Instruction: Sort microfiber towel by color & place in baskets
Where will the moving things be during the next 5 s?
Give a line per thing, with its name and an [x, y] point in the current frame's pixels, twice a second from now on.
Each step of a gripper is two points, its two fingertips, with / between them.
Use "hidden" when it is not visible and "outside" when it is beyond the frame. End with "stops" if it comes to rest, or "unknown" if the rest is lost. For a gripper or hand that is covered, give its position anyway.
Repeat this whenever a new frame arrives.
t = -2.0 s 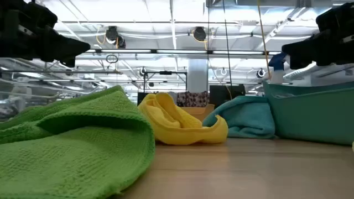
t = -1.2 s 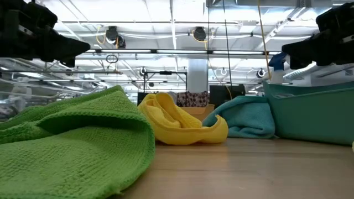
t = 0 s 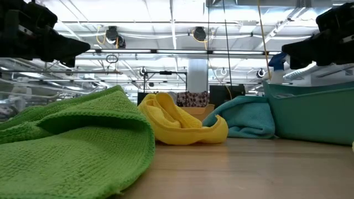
robot's left gripper: [89, 49]/[87, 48] [89, 49]/[87, 48] [89, 49]/[87, 48] [89, 49]/[87, 48] [88, 42]/[87, 41] [87, 4]/[86, 2] outside outside [134, 13]/[134, 13] [139, 29]/[139, 28] [143, 38]/[143, 37]
robot's right gripper: [282, 48]/[282, 48] [282, 48]/[282, 48] [282, 48]/[282, 48] [282, 48]/[282, 48] [282, 48]/[282, 48] [282, 48]/[282, 48] [282, 49]/[282, 49] [282, 48]/[282, 48] [282, 47]/[282, 47] [282, 29]/[282, 29] [264, 17]/[264, 17]

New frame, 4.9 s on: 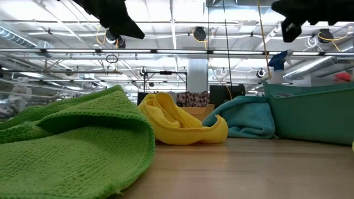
green microfiber towel: hidden hidden hidden hidden hidden hidden hidden [154, 63] [156, 28] [152, 23] [145, 23]
robot's left gripper: [143, 37]/[143, 36] [139, 50]/[139, 48] [134, 75]/[134, 74] [130, 96]/[130, 97] [127, 110]/[126, 114] [130, 118]/[129, 121] [136, 107]/[136, 107] [148, 44]/[148, 44] outside outside outside
robot's right gripper: [269, 8]/[269, 8] [244, 48]/[244, 48] [239, 54]/[239, 54] [239, 54]/[239, 54] [239, 54]/[239, 54] [239, 55]/[239, 55] [239, 55]/[239, 55] [239, 31]/[239, 31] outside/[211, 1] outside/[176, 2] outside/[167, 2]

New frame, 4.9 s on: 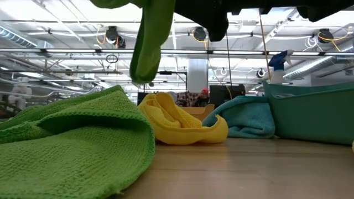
green microfiber towel: [145, 23] [145, 23] [149, 19] [158, 21] [163, 25] [159, 19] [155, 6] [156, 3] [158, 3] [154, 4] [151, 5]
robot's right gripper: outside/[167, 2] outside outside outside outside outside outside outside outside outside outside

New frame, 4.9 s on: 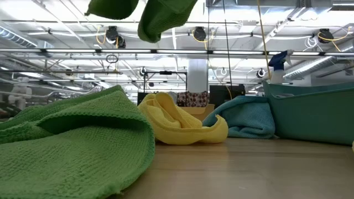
green microfiber towel: [150, 4] [155, 5] [160, 5] [158, 7] [163, 9] [170, 9] [162, 10] [117, 14] [83, 17] [91, 16] [130, 35]
robot's left gripper: outside outside outside outside outside outside outside outside [90, 0]/[90, 0] outside [157, 3]/[157, 3]
robot's right gripper: outside outside outside outside outside outside outside outside outside/[202, 4] outside/[200, 8] [199, 6]/[199, 15]

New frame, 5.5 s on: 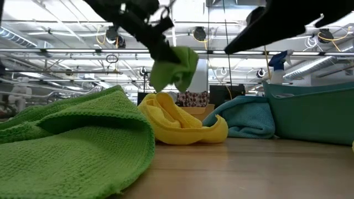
green microfiber towel: [175, 67] [185, 86] [188, 96] [191, 105] [190, 109] [186, 111] stops
robot's left gripper: [178, 59]/[178, 59] [186, 78]/[186, 79] [183, 79]/[186, 84] [184, 76]/[187, 83] [187, 102]/[187, 102] [178, 114]/[178, 115] [182, 95]/[183, 96] [194, 105]/[194, 106] [190, 109]/[190, 110] [180, 88]/[180, 88] [140, 121]/[140, 122]
robot's right gripper: [232, 48]/[226, 52] [245, 56]/[237, 59] [247, 60]/[241, 64] [247, 59]/[241, 64] stops

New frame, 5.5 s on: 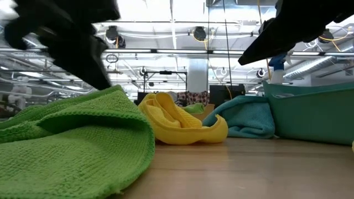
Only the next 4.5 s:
green microfiber towel: [72, 145] [72, 145] [72, 145] [80, 141] [73, 94] [86, 21] [102, 2] [125, 4] [148, 6] [161, 7]
robot's left gripper: [114, 95]/[114, 95] [78, 78]/[59, 72] [93, 95]/[65, 97] [84, 152]/[66, 164] [87, 82]/[85, 82] outside outside outside outside outside
robot's right gripper: [244, 55]/[239, 62] [236, 50]/[233, 58] [230, 54]/[228, 61] [229, 54]/[228, 60] outside/[204, 6] outside outside outside outside outside

